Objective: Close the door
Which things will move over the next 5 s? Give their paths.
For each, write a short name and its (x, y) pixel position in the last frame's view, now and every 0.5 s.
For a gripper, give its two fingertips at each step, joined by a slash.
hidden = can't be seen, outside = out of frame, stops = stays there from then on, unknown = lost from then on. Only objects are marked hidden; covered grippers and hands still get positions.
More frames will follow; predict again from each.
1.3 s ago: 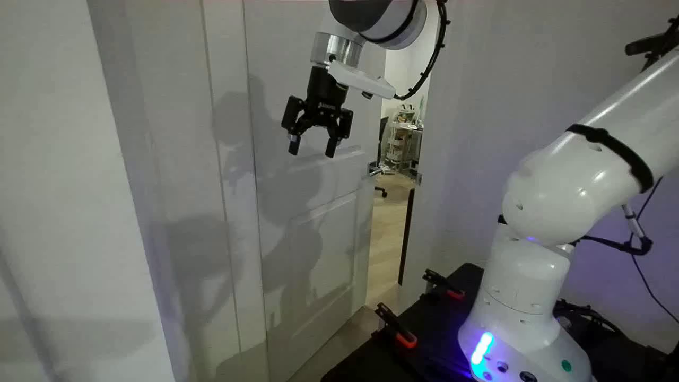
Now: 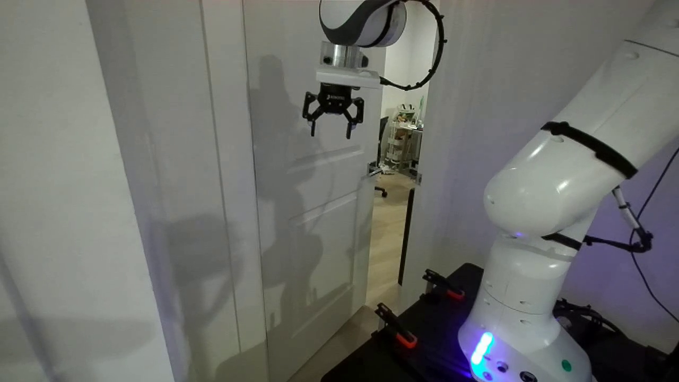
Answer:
gripper: (345, 138)/(313, 135) (348, 138)/(319, 135) (350, 142)/(328, 139) (356, 145)/(337, 142) (367, 146)/(349, 143) (376, 148)/(359, 145) (381, 154)/(365, 151) (381, 160)/(366, 156) (385, 165)/(370, 161) (387, 171)/(372, 166) (383, 177)/(369, 171)

